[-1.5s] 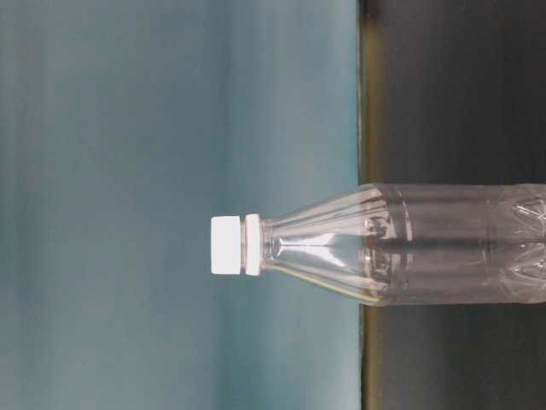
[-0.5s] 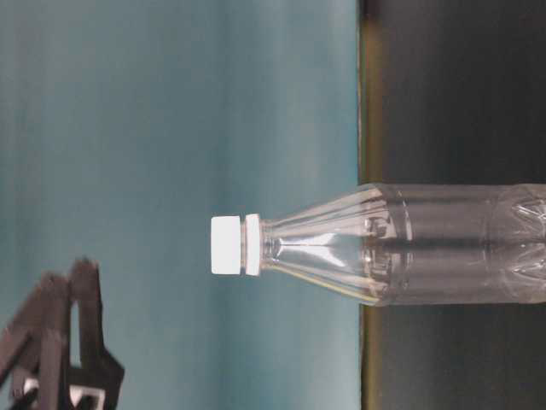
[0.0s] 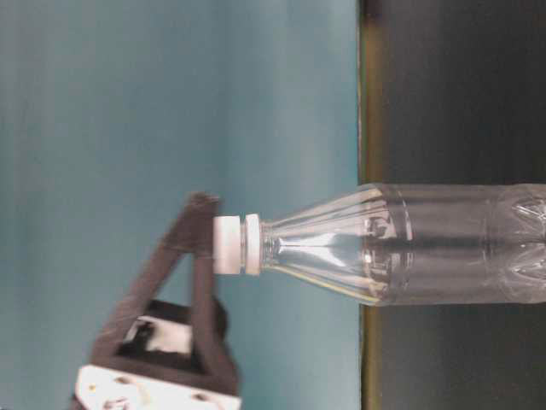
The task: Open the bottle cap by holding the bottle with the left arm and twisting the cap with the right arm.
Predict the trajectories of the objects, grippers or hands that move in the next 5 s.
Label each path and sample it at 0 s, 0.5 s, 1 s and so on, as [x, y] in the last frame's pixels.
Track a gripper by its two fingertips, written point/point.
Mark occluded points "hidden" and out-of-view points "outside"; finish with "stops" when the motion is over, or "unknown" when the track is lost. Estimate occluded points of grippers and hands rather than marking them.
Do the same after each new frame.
clear plastic bottle: [409, 244] [409, 237] [409, 229] [409, 240] [409, 256] stops
white bottle cap: [226, 245] [226, 229] [225, 213] [225, 230] [225, 257] [225, 257] [225, 258] stops
left gripper: outside outside outside outside outside outside [105, 204]/[164, 133] [170, 314]/[208, 231] [192, 297]/[217, 235] [213, 280]/[225, 238] [224, 261]/[225, 255]
right gripper: [203, 195]/[210, 200] [295, 189]/[282, 198] [387, 182]/[353, 195] [458, 196]/[414, 209] [523, 216]/[471, 227] stops

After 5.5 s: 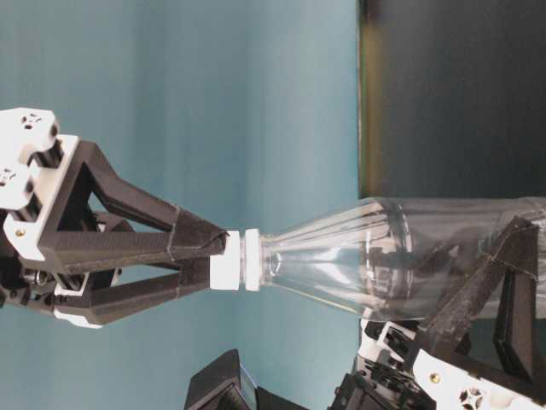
white bottle cap: [225, 261] [224, 264] [224, 264] [224, 265] [224, 265] [224, 265] [224, 268] [224, 272] [224, 271] [224, 269] [224, 264]
left gripper: [228, 242]/[225, 271] [230, 246]/[225, 275] [276, 209]/[242, 267] [181, 202]/[176, 206] [176, 238]/[183, 208] [196, 285]/[210, 228] [214, 295]/[227, 235] [231, 276]/[239, 232] [233, 280]/[241, 235] [235, 285]/[243, 238] [237, 267]/[239, 247]

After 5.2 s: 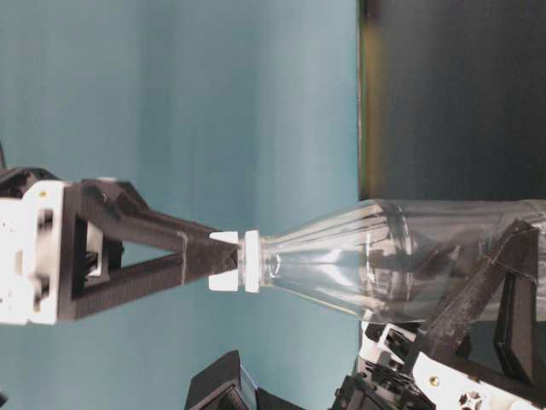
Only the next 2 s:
left gripper: [238, 256]/[237, 252] [241, 242]/[234, 273] [247, 233]/[233, 273] [229, 199]/[217, 247] [193, 167]/[195, 209]

